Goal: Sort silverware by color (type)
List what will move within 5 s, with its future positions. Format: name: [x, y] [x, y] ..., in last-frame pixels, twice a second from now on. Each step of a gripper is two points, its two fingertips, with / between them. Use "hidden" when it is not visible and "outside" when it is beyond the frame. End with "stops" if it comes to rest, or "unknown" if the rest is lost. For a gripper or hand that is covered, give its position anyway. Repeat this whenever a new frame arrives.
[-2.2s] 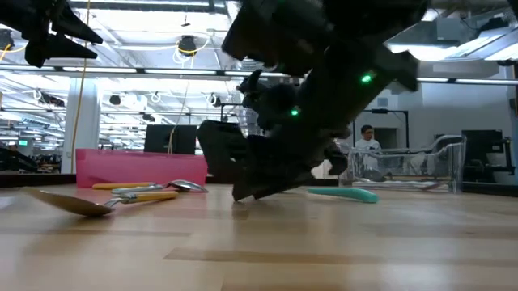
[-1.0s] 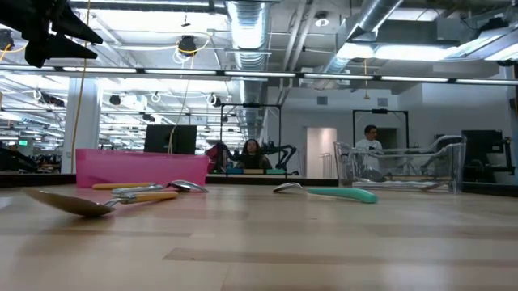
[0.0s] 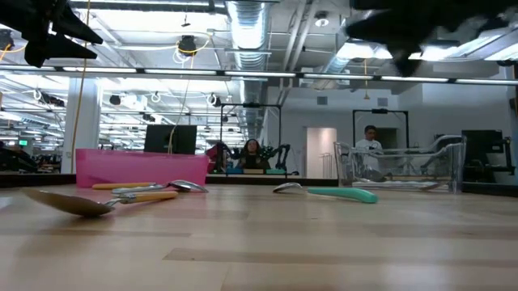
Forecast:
robot's right gripper: [355, 10]/[350, 34] [323, 67]/[322, 80] [330, 144]/[334, 144] [306, 115]/[318, 118] [310, 109]/[322, 111] [306, 123]/[317, 127] [304, 141]/[316, 142] [296, 182]/[311, 181] [307, 201]/[322, 202] [318, 199]/[320, 200] [319, 173]/[320, 174]

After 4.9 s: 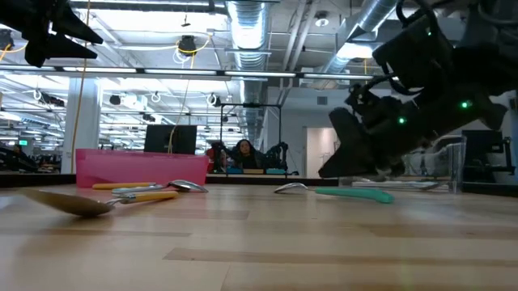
teal-handled spoon: [338, 192] [338, 192] [336, 180] [335, 165] [334, 151] hidden hidden hidden hidden hidden hidden
robot's right gripper: [317, 177]/[318, 178] [337, 159]/[345, 161] [349, 207]/[365, 206] [362, 212]/[369, 212] [332, 176]/[339, 177] [283, 86]/[290, 89] outside outside outside outside outside

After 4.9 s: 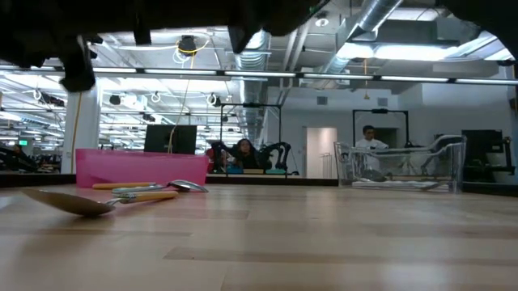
robot's right gripper: outside outside outside outside outside outside [118, 156]/[106, 148] [128, 164]/[113, 158] [129, 158]/[111, 152] [126, 198]/[107, 191] [150, 205]/[142, 203]

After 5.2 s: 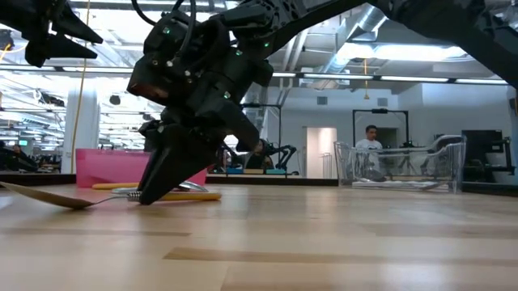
yellow-handled spoon: [108, 198] [108, 193] [108, 181] [123, 163] [141, 143] [159, 124] [173, 126] [186, 128] [195, 134] [196, 146] hidden
robot's right gripper: [156, 215]/[152, 213] [136, 205]/[137, 205] [114, 189]/[119, 189] [95, 147]/[102, 148] [123, 117]/[128, 118] [155, 124]/[160, 125] [176, 116]/[179, 117] [195, 118]/[197, 117] [195, 135]/[196, 133] [196, 148]/[197, 146] [194, 148]/[198, 143]

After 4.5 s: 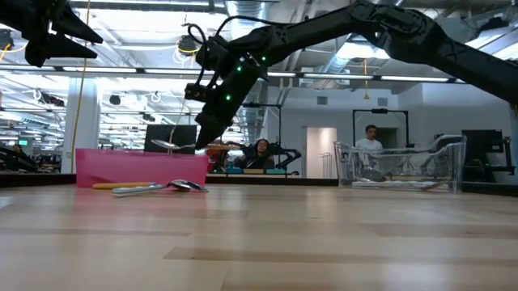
yellow-handled spoon: [144, 186] [144, 186] [144, 186] [144, 186] [144, 186] [144, 186] [144, 185] [141, 183] [144, 182] [143, 165] [140, 123]
white-handled spoon: [157, 188] [157, 188] [157, 188] [157, 188] [157, 188] [157, 188] [153, 188] [146, 188] stops
robot's right gripper: [196, 148]/[197, 146] [194, 148]/[198, 143] [175, 111]/[182, 109] [154, 134]/[164, 132] [173, 158]/[182, 155] [176, 179]/[184, 174] [182, 200]/[191, 193] [187, 199]/[191, 196] [187, 193]/[188, 192] [183, 185]/[184, 184] [165, 132]/[166, 132]

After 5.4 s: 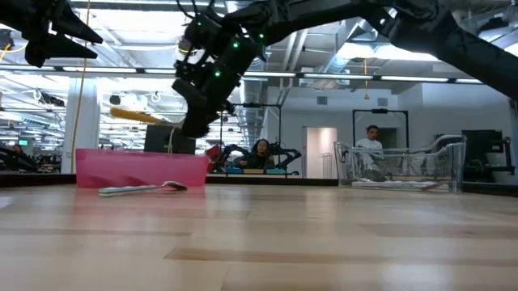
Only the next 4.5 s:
yellow-handled spoon: [157, 121] [163, 103] [164, 102] [181, 97] [165, 88] [170, 112] [169, 136] [168, 134] hidden hidden
robot's right gripper: [183, 135]/[184, 135] [183, 121]/[184, 121] [179, 119]/[181, 120] [192, 112]/[193, 114] [178, 105]/[178, 107] [180, 135]/[181, 136] [180, 149]/[182, 151] [178, 147]/[180, 149] stops

